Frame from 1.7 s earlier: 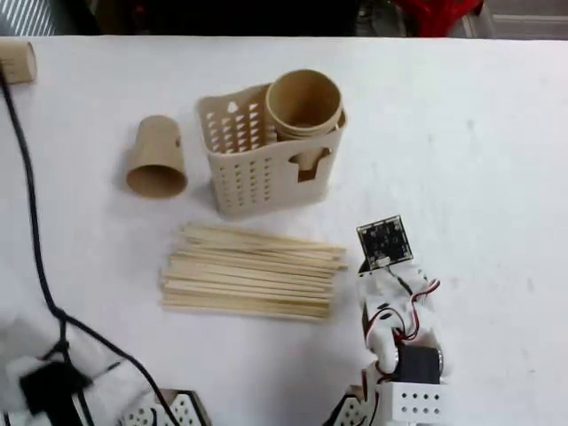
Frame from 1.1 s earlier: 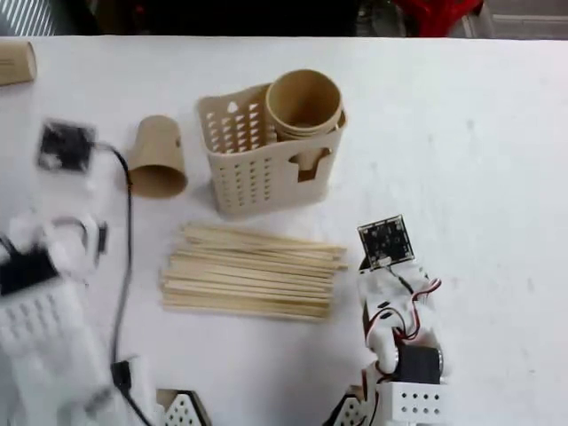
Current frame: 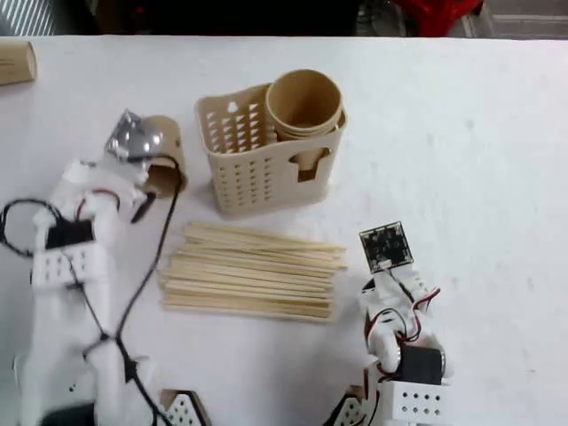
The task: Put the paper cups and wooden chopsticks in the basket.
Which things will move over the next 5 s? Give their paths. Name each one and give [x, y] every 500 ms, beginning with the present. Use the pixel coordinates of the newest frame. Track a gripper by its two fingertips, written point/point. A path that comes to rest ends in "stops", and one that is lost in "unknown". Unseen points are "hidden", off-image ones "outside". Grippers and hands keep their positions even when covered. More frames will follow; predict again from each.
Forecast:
brown paper cup: [157, 158] [152, 153] [147, 148] [163, 110] [235, 102] [314, 126] [299, 114] [310, 99] [299, 83] [288, 78] [290, 85]
left gripper: [127, 179]/[151, 195] [128, 173]/[145, 184] [129, 166]/[140, 172] [133, 132]/[144, 137] [196, 111]/[207, 117] [279, 115]/[289, 123] [265, 105]/[278, 113] [271, 89]/[285, 96] [257, 72]/[271, 79] [248, 67]/[262, 74] [254, 71]/[267, 79]

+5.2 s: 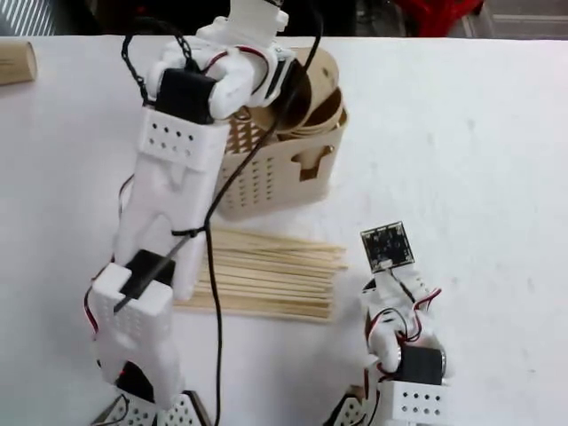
brown paper cup: [293, 88] [291, 91] [295, 86] [304, 96] [304, 102] stops
left gripper: [257, 74]/[271, 82] [254, 78]/[269, 85] [258, 75]/[273, 82] [269, 90]/[300, 96] [279, 98]/[307, 107] [248, 46]/[288, 59] [161, 118]/[205, 138] [141, 229]/[176, 243] [155, 251]/[183, 270] [158, 266]/[185, 286] [158, 266]/[185, 286]
right gripper: [367, 284]/[375, 280] [367, 284]/[375, 280] [367, 284]/[375, 280] [367, 284]/[375, 280] [367, 284]/[375, 280] [367, 284]/[375, 280] [367, 284]/[375, 280] [367, 284]/[375, 280] [365, 284]/[374, 280] [369, 286]/[378, 283] [383, 291]/[392, 288]

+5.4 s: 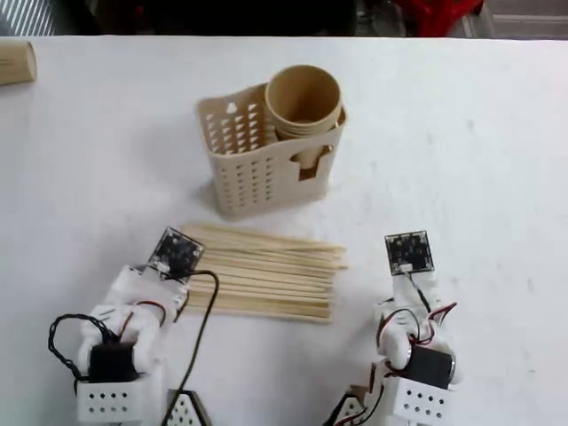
brown paper cup: [14, 63] [14, 63] [14, 63] [14, 63] [106, 152] [125, 177] [143, 203] [150, 213] stops

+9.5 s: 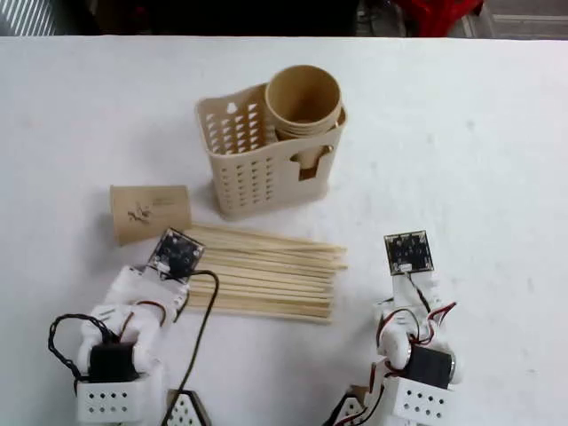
brown paper cup: [150, 213] [150, 213] [150, 213] [150, 211] [150, 207] [151, 202] [150, 195] [150, 187] [149, 183] stops
left gripper: [158, 266]/[185, 286] [148, 260]/[176, 280] [118, 242]/[151, 256] [87, 219]/[127, 223] [101, 212]/[147, 218] [114, 206]/[166, 212] [110, 194]/[156, 200] [101, 181]/[138, 187] [86, 187]/[132, 186] [104, 196]/[152, 197] [121, 190]/[168, 190]
right gripper: [394, 295]/[403, 293] [394, 295]/[403, 293] [386, 299]/[394, 295] [373, 304]/[381, 299] stops

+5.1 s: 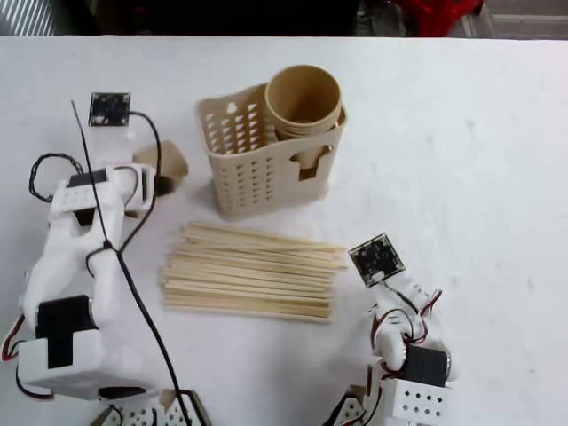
brown paper cup: [148, 178] hidden [105, 75] [251, 75] [271, 85] [281, 81] [293, 83] [301, 92] [302, 97] stops
left gripper: [124, 188]/[171, 188] [104, 167]/[131, 167] [105, 96]/[119, 98] [232, 97]/[242, 105] [251, 102]/[261, 110] [260, 95]/[271, 103] [273, 88]/[290, 99] [278, 86]/[304, 101] [265, 91]/[292, 105] [117, 89]/[151, 91] [84, 213]/[116, 214]

